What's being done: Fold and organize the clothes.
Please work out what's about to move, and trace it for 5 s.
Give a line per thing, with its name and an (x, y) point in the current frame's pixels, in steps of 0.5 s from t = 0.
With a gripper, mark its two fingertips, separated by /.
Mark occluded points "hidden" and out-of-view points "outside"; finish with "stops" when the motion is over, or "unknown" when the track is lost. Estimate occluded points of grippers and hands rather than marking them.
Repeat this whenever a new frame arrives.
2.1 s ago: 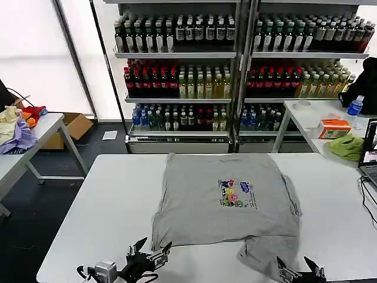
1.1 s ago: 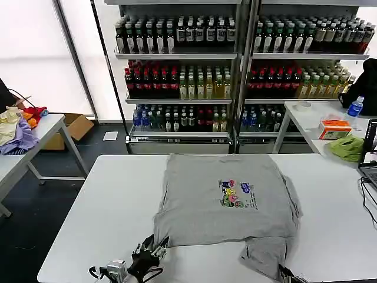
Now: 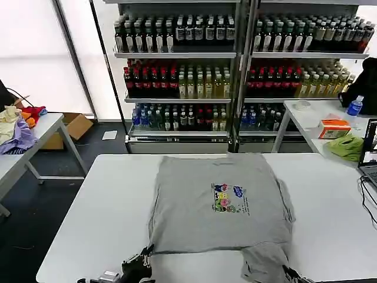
gray printed T-shirt: (223, 212) (219, 206) (216, 200) (215, 198) (215, 196) (215, 194) (216, 194) (217, 197) (211, 205) (205, 221) (204, 227)
robot's left gripper: (149, 245)/(150, 245) (143, 236)/(144, 236) (153, 208)/(153, 208) (148, 192)/(165, 195) (137, 189)/(155, 192) (141, 206)/(159, 209) (149, 210)/(149, 210) (147, 213)/(148, 214) (143, 230)/(143, 230) (117, 249)/(139, 252) (100, 240)/(124, 243)
robot's right gripper: (277, 272)/(277, 272) (275, 241)/(275, 241) (278, 204)/(278, 204) (253, 188)/(271, 188) (257, 191)/(277, 191) (278, 213)/(278, 213) (277, 222)/(277, 222) (273, 223)/(273, 223) (270, 232)/(270, 232) (264, 253)/(287, 250) (277, 236)/(301, 233)

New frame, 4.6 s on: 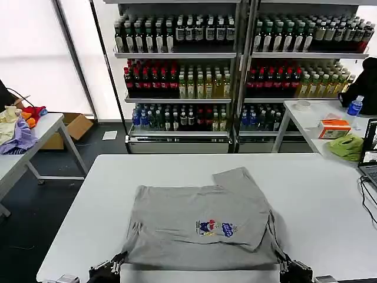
gray printed T-shirt: (204, 224) (204, 228) (204, 228) (204, 228) (204, 228) (204, 228) (204, 227) (203, 223) (202, 234) (203, 241) (204, 242)
robot's left gripper: (114, 249)/(137, 252) (99, 234)/(123, 238) (116, 201)/(135, 205) (126, 187)/(143, 190) (140, 187)/(151, 189) (148, 190)/(148, 190) (145, 183)/(145, 183) (137, 174)/(137, 174) (130, 196)/(131, 196) (115, 219)/(136, 226) (112, 226)/(135, 229)
robot's right gripper: (266, 253)/(290, 250) (277, 228)/(300, 224) (255, 184)/(274, 181) (239, 172)/(255, 170) (233, 175)/(233, 175) (231, 175)/(231, 175) (234, 169)/(234, 169) (248, 169)/(248, 169) (260, 204)/(260, 204) (263, 215)/(284, 213) (281, 202)/(302, 201)

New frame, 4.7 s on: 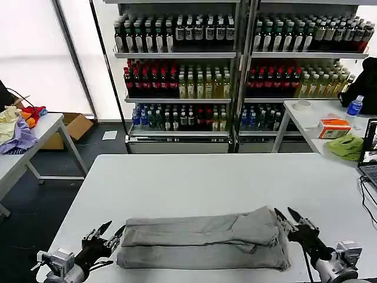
gray printed T-shirt: (204, 242) (204, 242) (204, 242) (187, 241) (170, 241) (163, 240) (157, 238) stops
robot's left gripper: (108, 220)/(129, 226) (121, 230)/(143, 232) (140, 236)/(140, 236) (140, 236)/(141, 236) (93, 222)/(93, 222) (61, 194)/(62, 194) (137, 208)/(138, 208) (163, 221)/(183, 227) (149, 205)/(170, 207) (98, 218)/(120, 217) (115, 228)/(136, 227)
robot's right gripper: (273, 206)/(294, 204) (284, 202)/(305, 200) (288, 203)/(310, 202) (291, 202)/(313, 202) (292, 198)/(314, 198) (292, 195)/(313, 195) (290, 198)/(312, 197) (286, 200)/(307, 199) (280, 203)/(301, 202) (274, 202)/(295, 201) (277, 199)/(298, 198)

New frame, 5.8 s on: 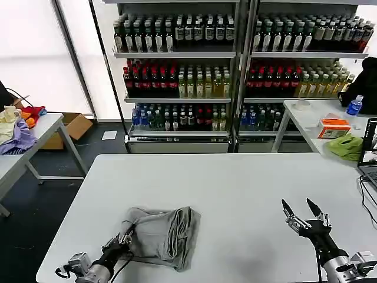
gray printed T-shirt: (158, 237) (122, 226) (62, 209) (98, 207) (140, 212) (153, 215) (150, 215) (165, 213) (192, 211) (218, 208) (219, 209)
robot's left gripper: (131, 225)/(131, 225) (99, 216)/(99, 216) (44, 190)/(44, 190) (106, 196)/(106, 196) (167, 196)/(187, 201) (147, 179)/(168, 181) (103, 171)/(126, 170) (93, 175)/(116, 173) (95, 178)/(117, 175) (99, 185)/(121, 182) (94, 186)/(116, 183)
robot's right gripper: (281, 199)/(302, 198) (284, 197)/(305, 196) (283, 198)/(304, 197) (280, 200)/(301, 199) (257, 208)/(278, 207) (214, 209)/(233, 208) (179, 215)/(179, 215) (180, 215)/(180, 215) (220, 207)/(220, 207) (241, 200)/(259, 195) (226, 189)/(245, 184)

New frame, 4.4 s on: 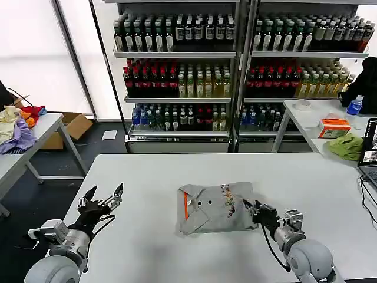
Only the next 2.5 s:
robot's left gripper: (99, 184)/(122, 182) (95, 185)/(117, 183) (95, 187)/(118, 185) (101, 186)/(123, 184) (104, 188)/(126, 187) (108, 192)/(131, 191)
robot's right gripper: (236, 202)/(254, 198) (234, 189)/(253, 184) (214, 200)/(233, 196) (239, 181)/(259, 179) (285, 187)/(307, 187) (292, 197)/(314, 196)

